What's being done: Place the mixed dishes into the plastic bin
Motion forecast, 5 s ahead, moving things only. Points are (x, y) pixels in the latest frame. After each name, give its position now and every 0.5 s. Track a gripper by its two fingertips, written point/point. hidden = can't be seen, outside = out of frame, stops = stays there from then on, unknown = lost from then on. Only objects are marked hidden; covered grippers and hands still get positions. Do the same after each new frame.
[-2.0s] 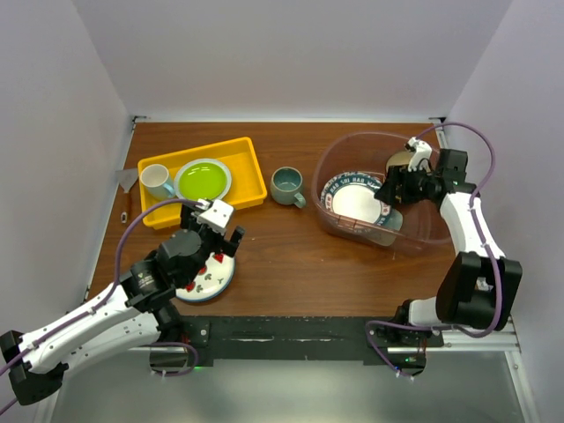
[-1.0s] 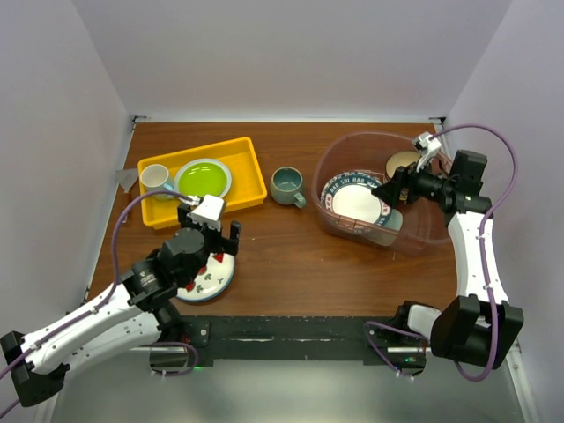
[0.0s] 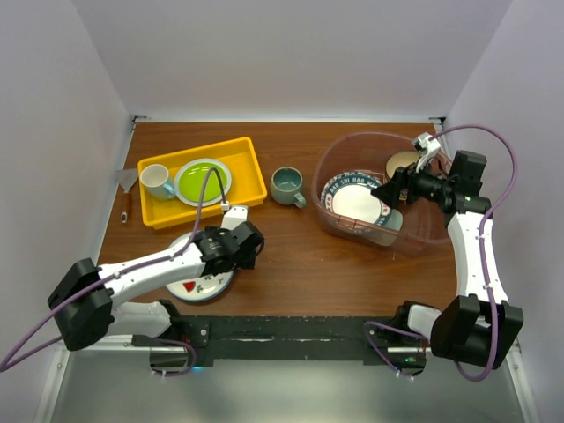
robot's left gripper: (216, 254)/(245, 258) (216, 256)/(245, 260) (217, 256)/(246, 261) (218, 258)/(245, 263) (219, 261)/(244, 267) (228, 265)/(236, 267) (239, 265)/(240, 265) (242, 264)/(244, 264) (239, 261)/(246, 263) (228, 255)/(249, 261) (225, 254)/(251, 261)

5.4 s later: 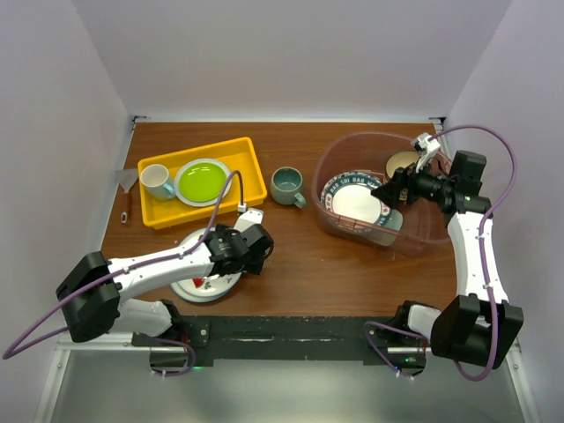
white watermelon-pattern plate: (209, 262) (209, 262) (209, 262) (209, 262) (209, 261) (217, 258) (228, 253) (241, 248) (257, 242) (274, 237) (281, 238)
robot's left gripper: (222, 253)/(252, 262) (222, 255)/(252, 265) (221, 257)/(250, 268) (227, 263)/(245, 271) (233, 262)/(239, 265) (239, 260)/(245, 262) (254, 250)/(254, 251) (260, 250)/(260, 250) (274, 253)/(274, 253) (287, 254)/(287, 255) (293, 262)/(293, 262)
robot's right gripper: (372, 191)/(389, 180) (372, 191)/(389, 180) (372, 192)/(389, 180) (372, 192)/(389, 180) (372, 192)/(389, 181) (372, 192)/(389, 181) (372, 192)/(389, 181) (372, 192)/(389, 181) (371, 193)/(387, 181) (361, 198)/(375, 184) (353, 202)/(365, 185)

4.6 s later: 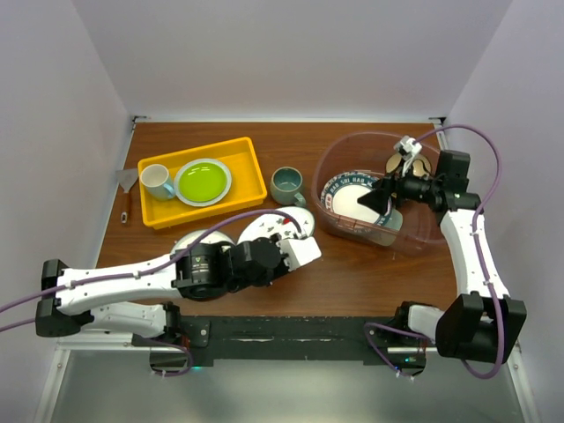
white watermelon-pattern plate: (276, 236) (282, 238) (287, 239) (288, 240) (295, 239) (298, 229) (297, 226) (317, 206) (346, 184) (357, 175) (361, 173)
robot's left gripper: (288, 255)/(289, 255) (293, 263)/(293, 263) (298, 266)/(298, 267) (301, 267)/(301, 268) (308, 268)/(309, 268) (314, 258)/(314, 259) (318, 258)/(318, 258) (309, 237)/(328, 269) (280, 223)/(304, 256) (236, 206)/(266, 229) (212, 206)/(243, 222)
robot's right gripper: (358, 199)/(371, 185) (353, 202)/(365, 185) (354, 202)/(367, 185) (353, 202)/(366, 187) (341, 205)/(352, 193) (318, 215)/(332, 208) (322, 212)/(323, 211) (342, 192)/(343, 192) (374, 175)/(375, 175) (385, 169)/(386, 169) (388, 167)/(389, 168)

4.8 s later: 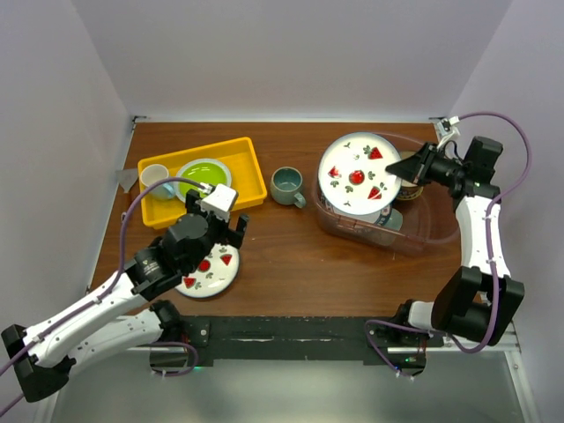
white watermelon-pattern plate: (360, 174) (363, 172) (369, 179) (366, 193) (363, 196) (361, 198) stops
robot's right gripper: (388, 167)/(388, 167) (391, 167)/(392, 167) (395, 175)/(396, 176) (388, 188)/(390, 188) (385, 191)/(387, 192) (384, 196)/(388, 196) (381, 200)/(388, 201) (379, 204)/(392, 204) (380, 203)/(397, 201) (382, 204)/(405, 200) (387, 203)/(412, 195)

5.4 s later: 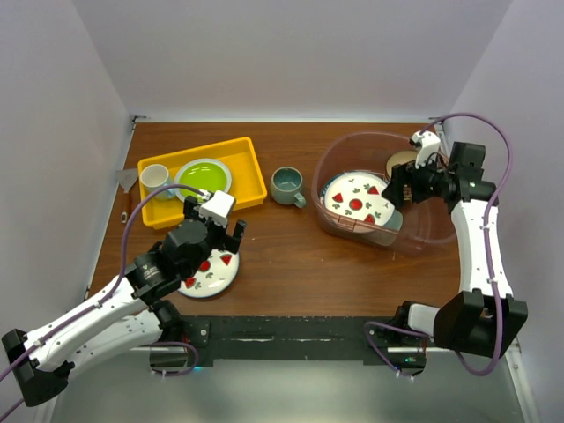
robot's left gripper: (210, 208)/(241, 224) (208, 208)/(240, 223) (209, 210)/(241, 224) (214, 227)/(245, 235) (222, 249)/(250, 257) (227, 260)/(254, 270) (225, 262)/(250, 272) (224, 263)/(248, 273) (223, 264)/(248, 274) (222, 264)/(246, 274) (223, 265)/(242, 272)
robot's right gripper: (383, 194)/(407, 184) (370, 193)/(389, 179) (365, 200)/(382, 184) stops

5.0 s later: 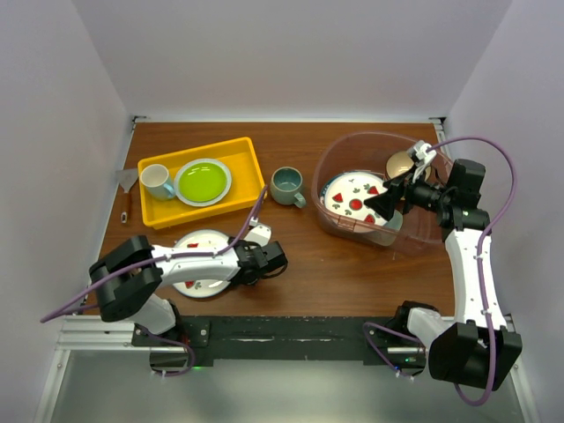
white watermelon-pattern plate: (204, 263) (202, 263) (211, 262) (235, 260) (256, 259) (268, 257) (276, 252) (281, 242) (276, 236) (271, 228) (272, 214)
robot's left gripper: (223, 265)/(243, 272) (228, 269)/(234, 271) (232, 268)/(236, 270) (259, 264)/(262, 266) (274, 263)/(276, 265) (278, 263)/(280, 264) (285, 258)/(287, 260) (292, 250)/(294, 253) (289, 246)/(290, 248) (284, 235)/(286, 237) (293, 233)/(294, 235)
robot's right gripper: (365, 201)/(383, 184) (365, 201)/(383, 184) (365, 201)/(383, 184) (365, 201)/(383, 184) (365, 201)/(383, 184) (365, 201)/(382, 184) (353, 204)/(366, 187) (326, 210)/(335, 196) (312, 214)/(322, 202) (290, 210)/(308, 207) (292, 203)/(296, 204)

